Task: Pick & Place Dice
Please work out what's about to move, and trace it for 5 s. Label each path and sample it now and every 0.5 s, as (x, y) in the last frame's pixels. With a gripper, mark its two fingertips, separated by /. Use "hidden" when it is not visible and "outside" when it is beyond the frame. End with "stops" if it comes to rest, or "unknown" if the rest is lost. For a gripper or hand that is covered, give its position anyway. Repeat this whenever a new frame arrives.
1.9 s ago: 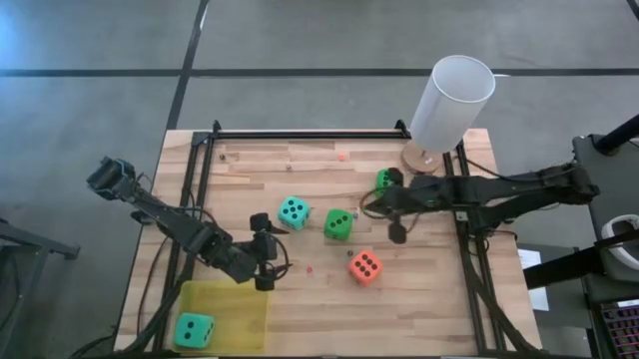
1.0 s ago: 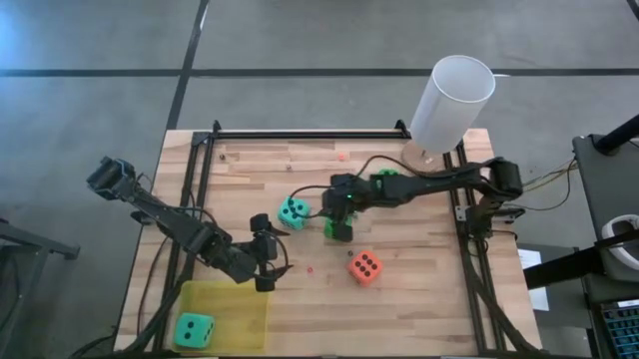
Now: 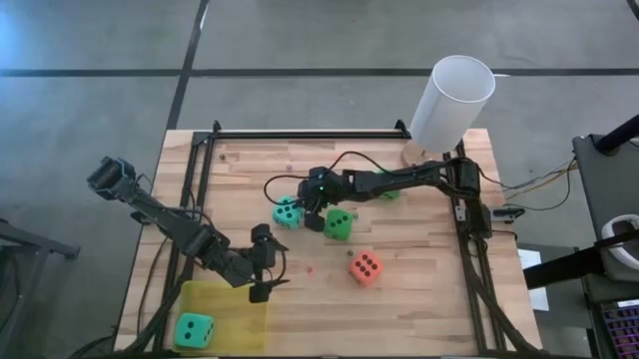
robot's left gripper: (289, 251)/(289, 281) (289, 251)/(289, 281) (289, 251)/(289, 281) (289, 251)/(289, 281) (289, 251)/(289, 281) (288, 250)/(288, 280) (291, 237)/(296, 264) (283, 211)/(293, 232) stops
robot's right gripper: (297, 207)/(297, 207) (296, 212)/(296, 212) (298, 202)/(298, 202) (298, 208)/(298, 208) (298, 219)/(298, 219) (322, 215)/(322, 215) (360, 231)/(360, 231) (370, 233)/(370, 233) stops

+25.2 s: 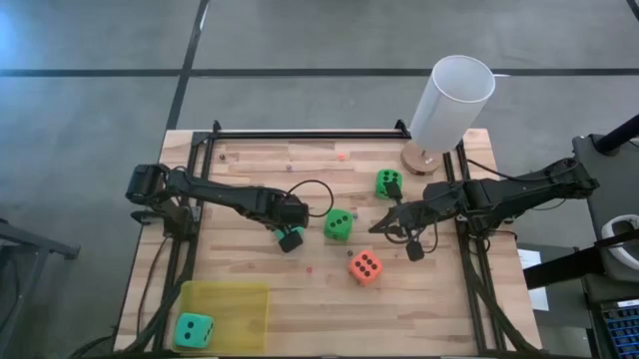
teal die: (289, 228) (289, 228) (289, 228) (288, 227) (287, 226) (271, 241) (250, 263) (228, 292) (212, 302) (203, 304) (202, 304)
robot's left gripper: (279, 215)/(292, 236) (279, 214)/(292, 235) (280, 214)/(292, 234) (280, 215)/(292, 234) (279, 213)/(291, 233) (263, 220)/(274, 242) (243, 247)/(248, 273) (228, 272)/(225, 301) (208, 281)/(204, 311) (205, 279)/(201, 309) (206, 278)/(201, 307)

